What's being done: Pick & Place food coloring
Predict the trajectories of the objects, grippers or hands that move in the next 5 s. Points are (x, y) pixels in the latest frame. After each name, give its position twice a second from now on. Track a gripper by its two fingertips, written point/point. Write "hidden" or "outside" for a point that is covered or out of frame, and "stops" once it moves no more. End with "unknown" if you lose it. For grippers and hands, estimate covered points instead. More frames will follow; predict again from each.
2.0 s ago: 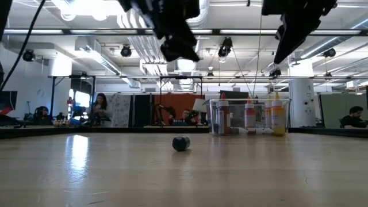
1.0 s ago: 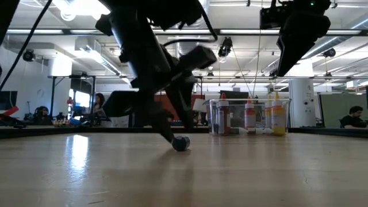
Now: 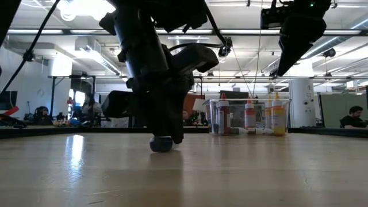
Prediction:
dark blue food coloring bottle: (163, 144) (209, 88) (236, 67) (236, 99) (236, 131) stops
robot's left gripper: (168, 154)/(173, 152) (212, 87)/(215, 86) (236, 58)/(240, 54) (222, 36)/(228, 30) outside (148, 3)/outside (120, 18)/(118, 3) (100, 23)/(98, 9) (101, 31)/(98, 18) (95, 52)/(91, 39) (99, 65)/(99, 54)
robot's right gripper: (279, 75)/(279, 75) (286, 46)/(289, 48) (282, 48)/(285, 50) (282, 48)/(286, 49) (275, 6)/(275, 10) outside outside outside/(319, 7) outside/(327, 5) stops

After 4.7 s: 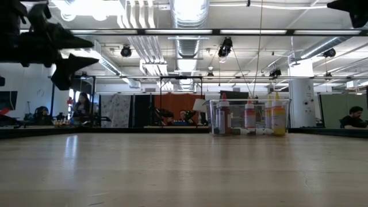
robot's right gripper: outside/(327, 5) outside/(327, 5) outside/(327, 5) outside/(327, 5) outside/(327, 5) outside/(326, 5) (317, 4)/(314, 11) (317, 5)/(313, 12) outside/(316, 5) outside outside

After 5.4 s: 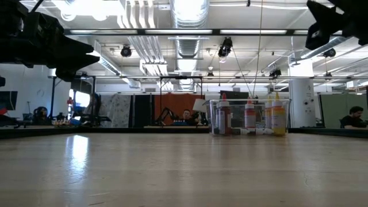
robot's right gripper: outside/(308, 3) (304, 37)/(295, 44) (304, 41)/(295, 48) stops

